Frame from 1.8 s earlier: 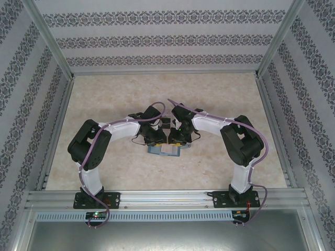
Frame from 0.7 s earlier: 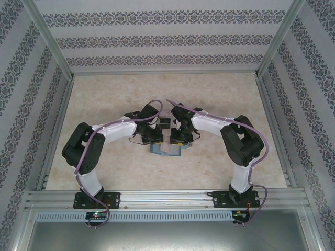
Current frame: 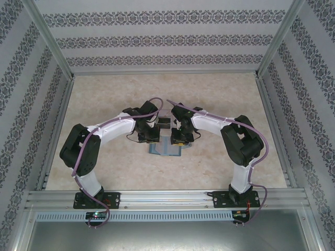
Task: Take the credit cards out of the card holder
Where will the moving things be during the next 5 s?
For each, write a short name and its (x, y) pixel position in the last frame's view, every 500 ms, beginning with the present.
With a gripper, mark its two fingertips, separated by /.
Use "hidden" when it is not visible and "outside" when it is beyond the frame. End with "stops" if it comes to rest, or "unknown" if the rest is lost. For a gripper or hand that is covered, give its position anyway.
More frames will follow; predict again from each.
pale pink credit card: (161, 146) (157, 144) (154, 139) hidden hidden hidden (162, 113) stops
robot's left gripper: (159, 142)/(159, 142) (157, 141)/(157, 141) (157, 137)/(157, 137) (156, 128)/(156, 128) (158, 112)/(158, 112) (161, 111)/(161, 111) (163, 109)/(163, 109) (163, 111)/(163, 112) (164, 108)/(164, 110) (164, 99)/(165, 101) (161, 102)/(162, 102)
robot's right gripper: (173, 143)/(177, 144) (174, 143)/(178, 143) (181, 137)/(185, 137) (185, 137)/(189, 138) (187, 138)/(191, 139) (189, 138)/(193, 139) (190, 138)/(194, 139) (190, 139)/(194, 140) (190, 139)/(194, 140) (188, 139)/(192, 140) (182, 139)/(186, 139)

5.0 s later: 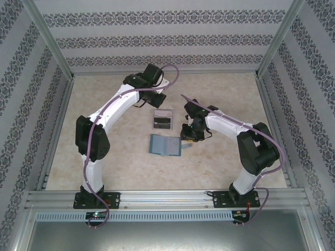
robot's left gripper: (161, 102)/(162, 102) (151, 101)/(151, 101) (153, 107)/(155, 107) (161, 124)/(164, 124) (170, 135)/(173, 134) (176, 143)/(179, 142) (175, 146)/(179, 145) (169, 146)/(175, 146) (164, 147)/(172, 147) (164, 147)/(170, 148) (170, 146)/(176, 147)
robot's right gripper: (182, 139)/(186, 139) (181, 139)/(185, 140) (178, 140)/(182, 141) (180, 143)/(184, 144) stops

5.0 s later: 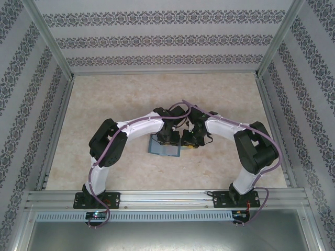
robot's left gripper: (171, 146)/(176, 147) (176, 147)/(180, 147) (174, 148)/(179, 148) (165, 143)/(172, 144) (167, 146)/(173, 147) (176, 148)/(181, 147) (175, 143)/(180, 143) (183, 143)/(187, 142) (180, 146)/(186, 145) (176, 145)/(183, 146) (172, 144)/(179, 145)
robot's right gripper: (182, 145)/(186, 146) (184, 146)/(188, 146) (184, 145)/(188, 146) (184, 145)/(188, 146) (184, 145)/(188, 146) (186, 144)/(189, 145) (188, 142)/(192, 143) stops

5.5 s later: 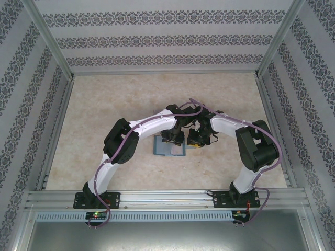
robot's left gripper: (170, 144)/(177, 146) (170, 145)/(174, 146) (172, 142)/(173, 143) (173, 141)/(174, 142) (169, 142)/(170, 142) (164, 140)/(164, 140) (159, 143)/(159, 143) (151, 142)/(155, 142) (158, 142)/(160, 142) (168, 148)/(170, 148) (176, 149)/(181, 149)
robot's right gripper: (188, 144)/(192, 145) (188, 144)/(192, 145) (188, 144)/(192, 145) (188, 144)/(192, 145) (188, 144)/(192, 145) (188, 144)/(192, 145) (188, 145)/(191, 145) (188, 145)/(191, 146) (181, 144)/(184, 145) (175, 145)/(178, 146) (183, 140)/(186, 141)

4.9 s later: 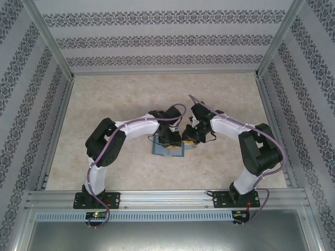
robot's left gripper: (176, 148)/(181, 148) (175, 148)/(177, 148) (175, 148)/(175, 148) (164, 139)/(165, 138) (158, 148)/(159, 148) (159, 148)/(159, 148) (155, 140)/(155, 140) (147, 141)/(147, 141) (155, 144)/(155, 144) (161, 146)/(161, 146) (161, 149)/(161, 149)
robot's right gripper: (182, 140)/(186, 141) (181, 140)/(184, 142) (177, 143)/(180, 144) (174, 143)/(178, 145) (170, 144)/(173, 145) (166, 142)/(169, 143) (160, 141)/(166, 143) (154, 143)/(161, 146) (154, 143)/(161, 145) (160, 142)/(164, 145) (162, 142)/(165, 143)

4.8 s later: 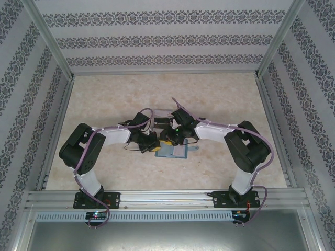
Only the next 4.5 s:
robot's left gripper: (162, 149)/(162, 149) (160, 147)/(160, 147) (167, 139)/(167, 139) (174, 143)/(174, 143) (174, 146)/(177, 145) (175, 147)/(176, 147) stops
robot's right gripper: (159, 139)/(163, 142) (163, 145)/(165, 145) (164, 146)/(165, 147) (175, 145)/(177, 146) (177, 146)/(181, 147) stops

